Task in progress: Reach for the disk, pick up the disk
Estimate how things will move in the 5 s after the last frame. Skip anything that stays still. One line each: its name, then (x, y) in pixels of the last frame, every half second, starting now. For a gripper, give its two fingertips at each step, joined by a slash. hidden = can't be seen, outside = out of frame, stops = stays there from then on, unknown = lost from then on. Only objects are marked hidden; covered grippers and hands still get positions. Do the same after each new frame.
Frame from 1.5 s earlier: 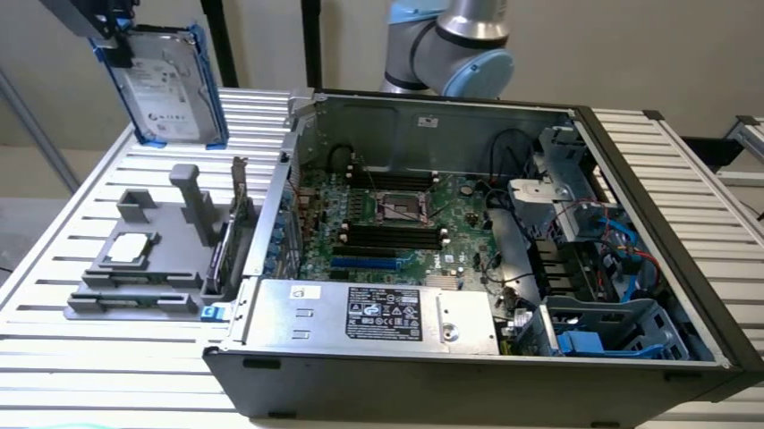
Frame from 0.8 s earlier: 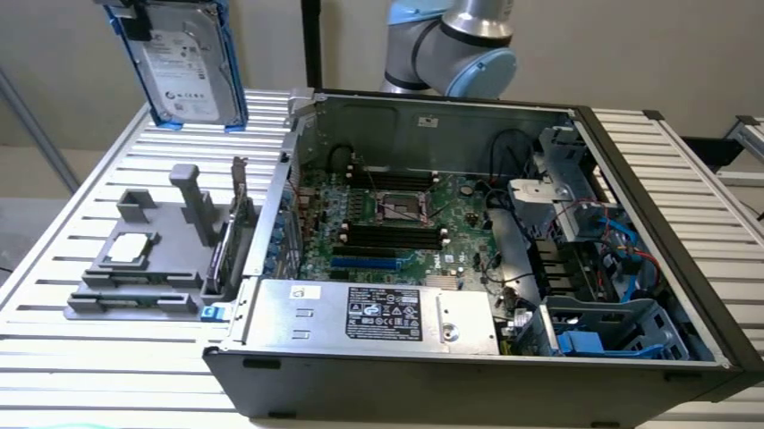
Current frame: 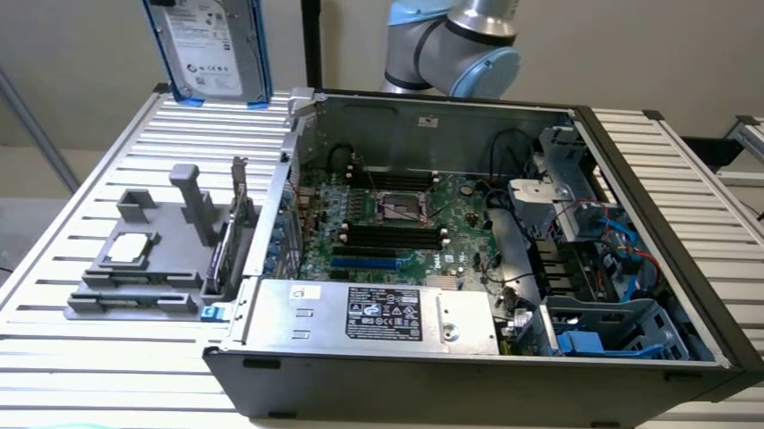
hard drive in blue caddy: (209, 38) (230, 31) (250, 23) (271, 23) (292, 24) (313, 25) (334, 27) (358, 32) (382, 37) (405, 44) (427, 50)
black robot gripper: (164, 5)/(168, 0) outside outside outside outside outside outside outside (352, 6)/(353, 1) (374, 14)/(375, 7) (398, 23)/(398, 15)

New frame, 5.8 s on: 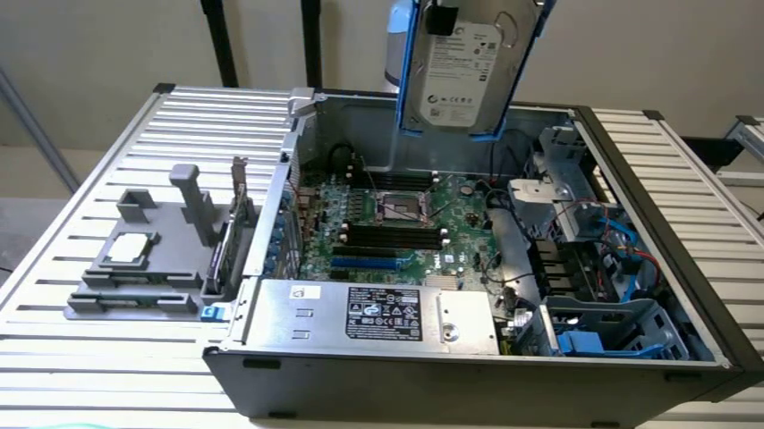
hard drive in blue caddy: (467, 61) (488, 69) (508, 77) (522, 86) (537, 96) (552, 107) (585, 117) (618, 127) (645, 137) (669, 148) (693, 161)
black robot gripper: (439, 33)/(438, 26) (461, 41)/(459, 34) (481, 50)/(479, 43) (492, 61)/(490, 53) (506, 72)/(503, 64) (522, 83)/(518, 75) (557, 94)/(553, 85) (592, 104)/(588, 96) (623, 113)/(618, 105) (653, 123)/(646, 115) (682, 136)/(675, 127)

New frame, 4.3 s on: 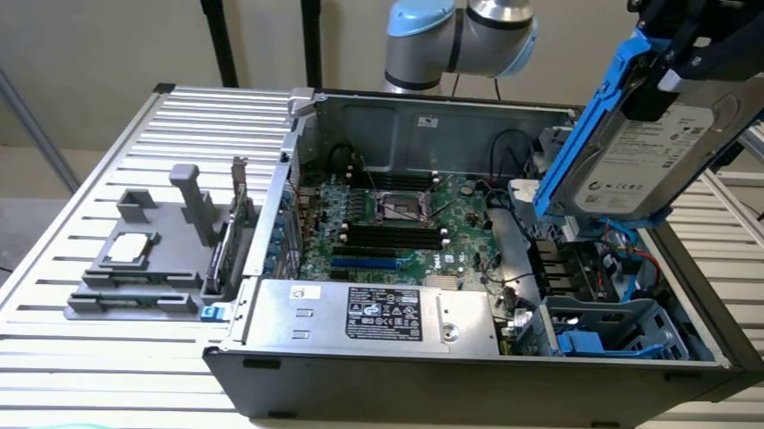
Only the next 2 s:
hard drive in blue caddy: (660, 143) (683, 156) (699, 171) (705, 191) (710, 210)
black robot gripper: (641, 118)/(635, 110) (670, 131)/(663, 122) (691, 146)/(684, 138) (701, 167)/(694, 158) (710, 187)/(703, 178)

